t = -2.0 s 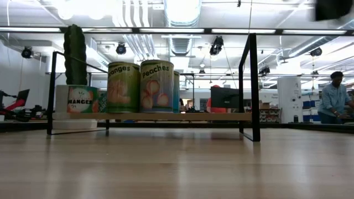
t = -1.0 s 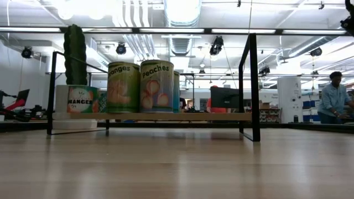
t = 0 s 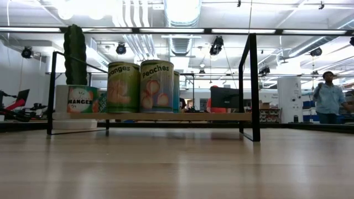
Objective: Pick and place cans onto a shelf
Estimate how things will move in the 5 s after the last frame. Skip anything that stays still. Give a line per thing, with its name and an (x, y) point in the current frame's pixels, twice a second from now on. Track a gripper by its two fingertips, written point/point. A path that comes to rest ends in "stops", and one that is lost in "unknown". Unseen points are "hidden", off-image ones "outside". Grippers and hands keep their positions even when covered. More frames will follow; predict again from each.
pink and white mixed fruit can: hidden hidden (346, 2) (342, 18) (321, 0) (259, 0) (216, 16) (209, 60) (211, 89) stops
robot's right gripper: outside outside outside outside outside outside outside/(221, 4) (211, 53)/(209, 60) (216, 81)/(210, 84) (216, 79)/(209, 82) (202, 5)/(198, 15)

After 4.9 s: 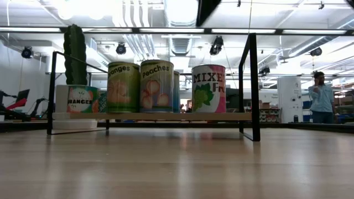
robot's left gripper: outside outside outside outside outside outside outside outside (84, 17)/(84, 17) (73, 15)/(73, 15) outside
robot's right gripper: (204, 28)/(201, 35) outside outside outside outside outside outside/(292, 4) outside/(297, 14) (324, 18)/(294, 27) (302, 47)/(283, 51) (304, 45)/(284, 49)

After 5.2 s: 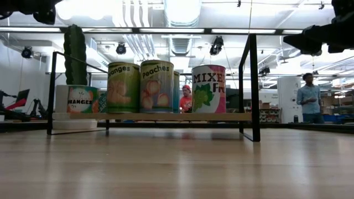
robot's left gripper: outside (77, 2)/(77, 2) (78, 16)/(78, 16) (77, 26)/(77, 26) stops
robot's right gripper: (304, 43)/(284, 47) (303, 34)/(283, 39) (303, 47)/(283, 50) (297, 50)/(280, 53) (290, 51)/(278, 56) stops

